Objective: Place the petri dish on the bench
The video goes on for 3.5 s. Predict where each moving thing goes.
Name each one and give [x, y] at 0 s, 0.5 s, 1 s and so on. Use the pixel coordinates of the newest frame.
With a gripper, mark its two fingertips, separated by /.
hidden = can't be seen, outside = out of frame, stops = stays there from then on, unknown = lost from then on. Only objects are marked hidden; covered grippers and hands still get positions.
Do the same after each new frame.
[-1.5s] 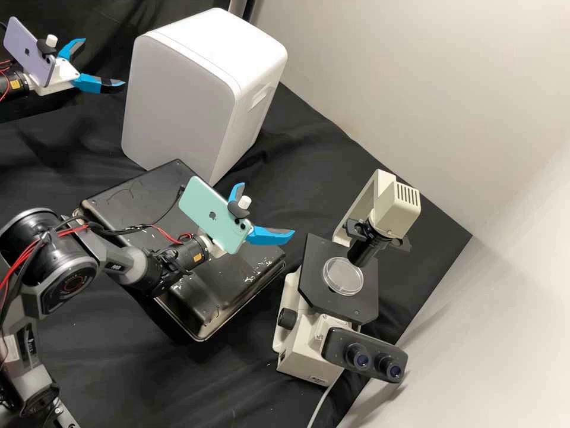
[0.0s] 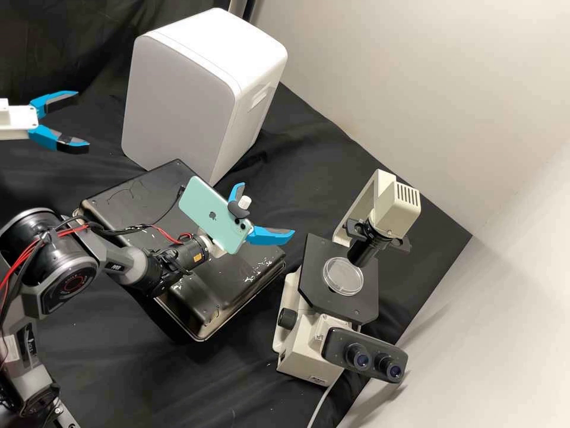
left gripper: [78, 95]/[90, 147] [77, 110]/[79, 165] [77, 107]/[80, 163] [76, 105]/[79, 162] [74, 102]/[77, 161] [74, 102]/[77, 161] [76, 108]/[79, 166] [77, 110]/[79, 168]

